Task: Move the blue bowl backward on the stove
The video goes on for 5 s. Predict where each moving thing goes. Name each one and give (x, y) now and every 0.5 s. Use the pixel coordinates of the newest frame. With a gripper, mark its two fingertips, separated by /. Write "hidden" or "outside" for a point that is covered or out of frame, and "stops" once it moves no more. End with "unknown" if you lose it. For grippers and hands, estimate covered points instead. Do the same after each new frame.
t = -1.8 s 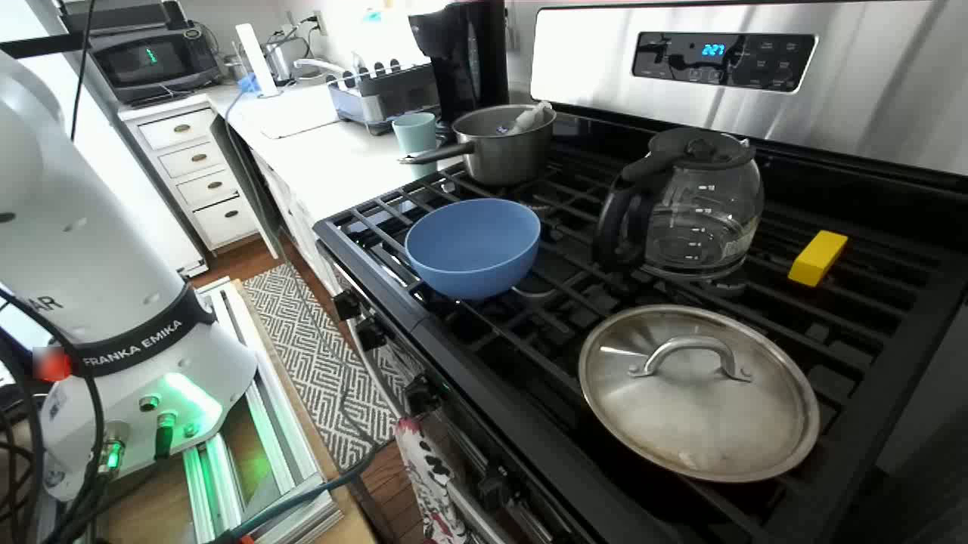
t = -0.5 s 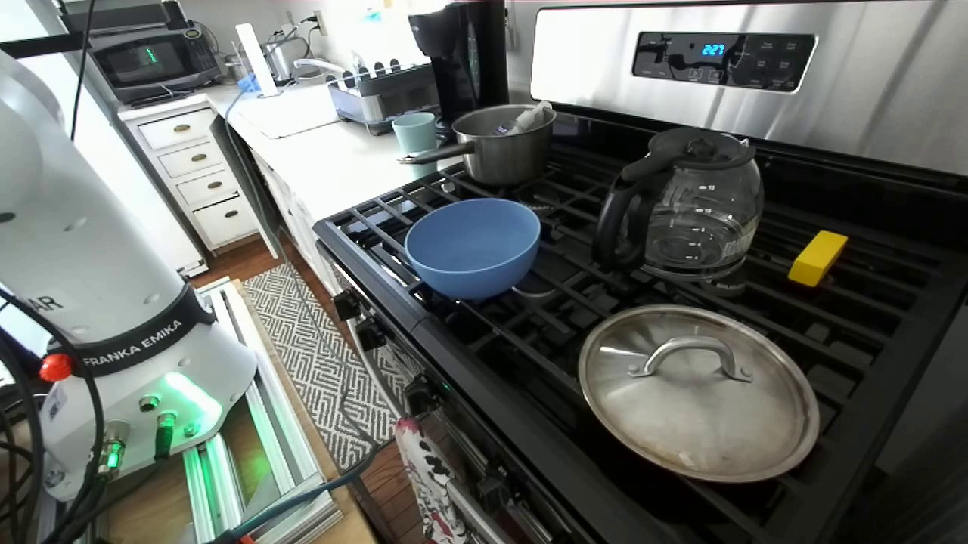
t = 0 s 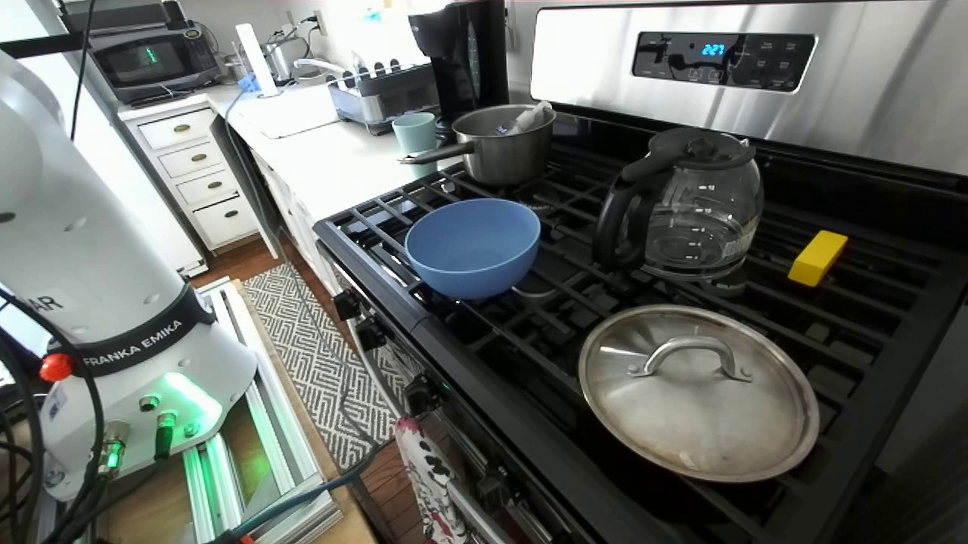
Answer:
gripper: outside outside outside outside outside outside/(362, 13) (410, 98)/(454, 87) (467, 179)/(506, 154) (464, 186)/(502, 161) (466, 220)/(499, 196) (478, 233)/(505, 211)

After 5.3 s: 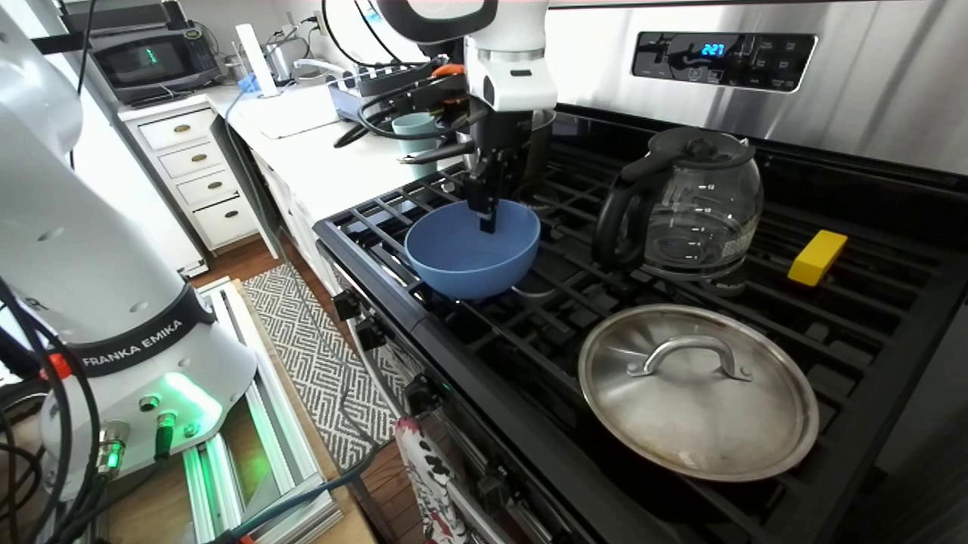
blue bowl: (472, 248) (465, 247) (431, 229) (431, 214) (461, 204) (507, 186) (532, 169) (553, 162) (570, 163) (586, 166) (602, 169)
gripper: (488, 233)/(503, 218) (492, 225)/(493, 223) (447, 210)/(448, 209) (429, 192)/(429, 191) (440, 195)/(439, 194) (465, 179)/(463, 179) (480, 164)/(477, 164) (498, 162)/(495, 162) (528, 166)/(525, 167) (547, 171)/(544, 172) (553, 176)/(550, 176)

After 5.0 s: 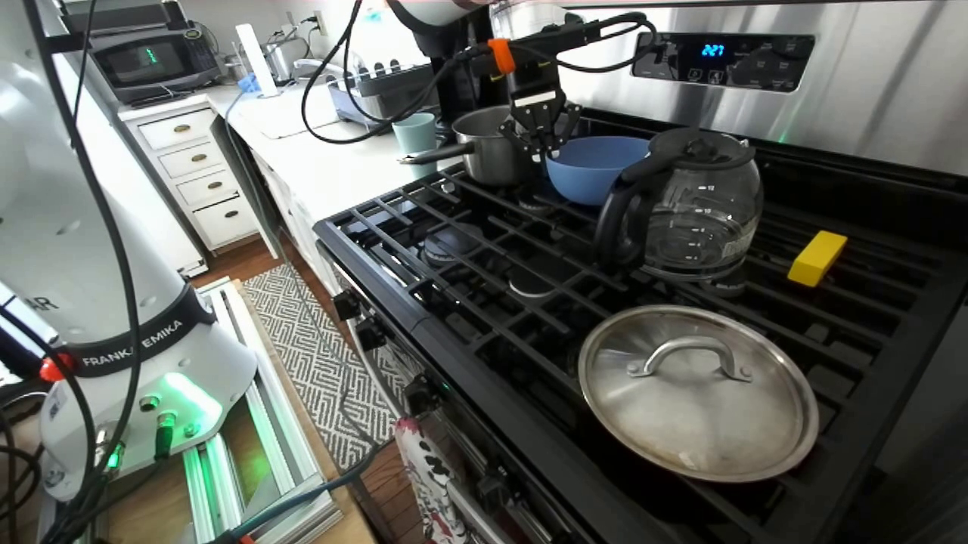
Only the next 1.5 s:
gripper: (553, 176)/(550, 176) (561, 170)/(558, 171) (573, 172)/(558, 175) (573, 138)/(531, 148)

